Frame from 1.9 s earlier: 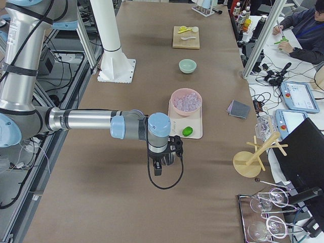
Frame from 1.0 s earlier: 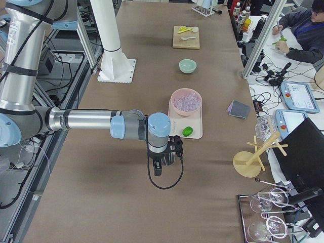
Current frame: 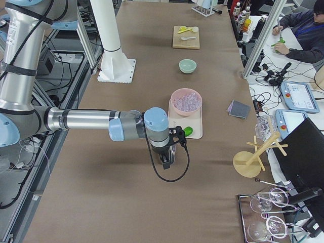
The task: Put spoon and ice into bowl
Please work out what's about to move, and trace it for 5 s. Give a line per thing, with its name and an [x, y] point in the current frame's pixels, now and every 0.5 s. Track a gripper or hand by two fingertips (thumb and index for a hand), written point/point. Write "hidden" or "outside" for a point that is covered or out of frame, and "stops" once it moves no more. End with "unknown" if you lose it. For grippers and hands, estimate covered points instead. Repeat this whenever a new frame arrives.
robot's left gripper: outside outside outside outside [190, 5]/[190, 7] [191, 18]/[192, 21] [190, 27]/[191, 29] [190, 34]/[191, 36] stops
robot's right gripper: [161, 149]/[166, 165] [170, 139]/[177, 155] [183, 122]/[189, 137] [189, 97]/[192, 110] [189, 88]/[190, 99] [187, 84]/[188, 94] stops

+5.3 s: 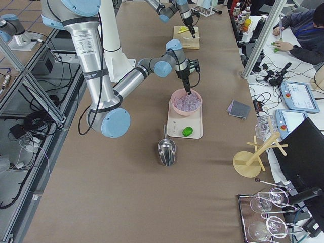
white spoon: [190, 38] [190, 46] [189, 53] [189, 58] [189, 62] [190, 63] stops
robot's left gripper: [193, 37]/[193, 38] [193, 43]/[194, 44] [189, 53]/[190, 54] [190, 57]/[191, 58] [188, 59]/[190, 59] [185, 53]/[188, 56] [182, 36]/[183, 42] [188, 24]/[187, 30] [190, 21]/[188, 27] [193, 16]/[190, 22] [194, 15]/[191, 21]
robot's right gripper: [189, 85]/[190, 94] [191, 86]/[193, 95] [191, 87]/[194, 96] [190, 88]/[193, 97] [190, 89]/[193, 98] [190, 92]/[192, 101] [190, 92]/[191, 101] [186, 90]/[183, 100] [182, 92]/[177, 102] [180, 92]/[175, 101] [180, 95]/[176, 101]

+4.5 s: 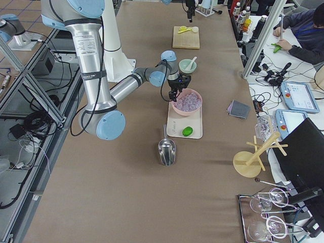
clear ice cube: [176, 100] [176, 100] [176, 100] [176, 100] [176, 99] [176, 97] [181, 89] [184, 77] [186, 66] [187, 61] [187, 63]
robot's left gripper: [193, 16]/[190, 22] [194, 15]/[191, 21] [194, 15]/[191, 21] [194, 15]/[191, 21] [194, 15]/[192, 21] [194, 15]/[191, 21] [194, 14]/[191, 20] [197, 2]/[194, 8] outside/[188, 4] outside outside
robot's right gripper: [180, 92]/[175, 101] [180, 95]/[176, 101] [180, 96]/[176, 101] [179, 96]/[175, 101] [177, 96]/[175, 99] [178, 95]/[176, 98] [183, 87]/[181, 90] [187, 71]/[187, 73] [187, 60]/[187, 63] stops

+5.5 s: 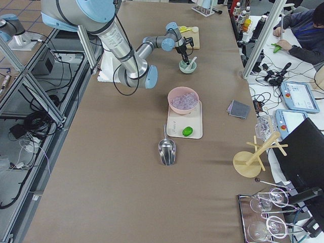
hand on the right: [280, 40]/[275, 44] [280, 40]/[275, 44] [280, 40]/[275, 44] [280, 40]/[275, 44] [280, 40]/[275, 44] [280, 40]/[275, 44] [280, 40]/[275, 44] [280, 40]/[275, 44] [294, 30]/[289, 32] [309, 20]/[305, 19] [322, 11]/[318, 9]
robot's right gripper: [188, 62]/[188, 64] [190, 63]/[190, 65] [194, 57]/[195, 63] [202, 59]/[202, 67] [205, 70]/[207, 79] [199, 90]/[203, 101] [182, 121]/[186, 135] [160, 139]/[162, 154] [158, 145]/[160, 161] [156, 144]/[157, 161] [155, 146]/[157, 163]

